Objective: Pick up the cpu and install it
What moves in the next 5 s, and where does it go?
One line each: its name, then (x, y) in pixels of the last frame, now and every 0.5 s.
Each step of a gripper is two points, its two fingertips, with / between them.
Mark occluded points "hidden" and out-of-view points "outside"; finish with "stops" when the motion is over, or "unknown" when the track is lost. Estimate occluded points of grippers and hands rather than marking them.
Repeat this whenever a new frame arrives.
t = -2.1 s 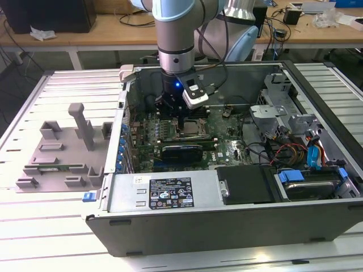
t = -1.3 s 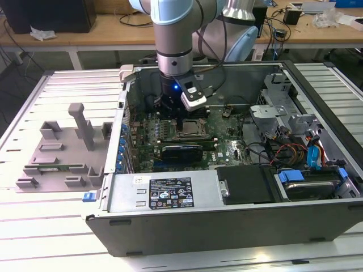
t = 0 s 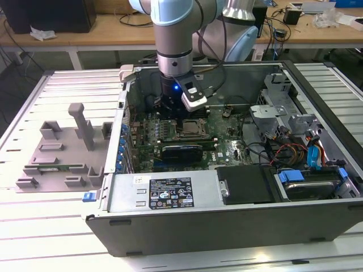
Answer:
gripper: (181, 129)/(181, 129) (182, 129)/(182, 129) (182, 128)/(182, 128) (182, 128)/(182, 128) (182, 127)/(182, 127) (182, 126)/(182, 126) (182, 120)/(182, 120) (182, 120)/(182, 120) (187, 119)/(187, 119) (191, 119)/(191, 119) (191, 119)/(191, 119)

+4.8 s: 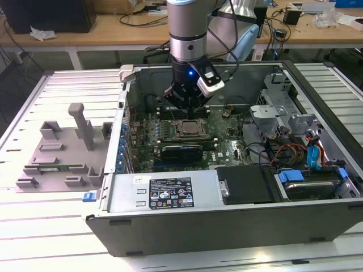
gripper: (191, 119)/(191, 119) (191, 118)/(191, 118) (191, 118)/(191, 118) (191, 118)/(191, 118) (191, 115)/(191, 115) (191, 114)/(191, 114) (189, 115)/(189, 115) (187, 115)/(187, 115) (182, 116)/(182, 116) (177, 116)/(176, 116) (172, 116)/(172, 117)

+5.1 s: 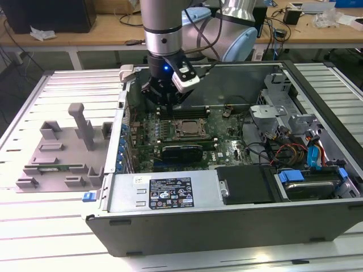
metal CPU socket locking lever: (172, 114) (172, 114) (172, 114) (172, 114) (172, 114) (172, 114) (176, 114) (182, 114) (187, 114) stops
gripper: (171, 117)/(171, 117) (166, 116)/(166, 116) (165, 114)/(164, 114) (163, 111)/(163, 111) (163, 110)/(162, 110) (164, 110)/(164, 110) (169, 109)/(169, 109) (179, 109)/(179, 109) (183, 109)/(182, 109) stops

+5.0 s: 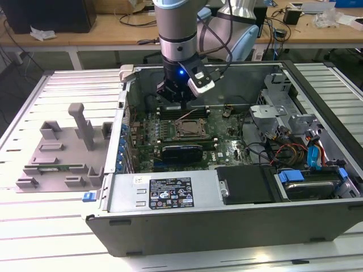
gripper: (185, 111)/(184, 111) (187, 112)/(186, 112) (188, 114)/(188, 114) (188, 113)/(188, 113) (188, 114)/(188, 114) (188, 114)/(188, 114) (188, 115)/(188, 115) stops

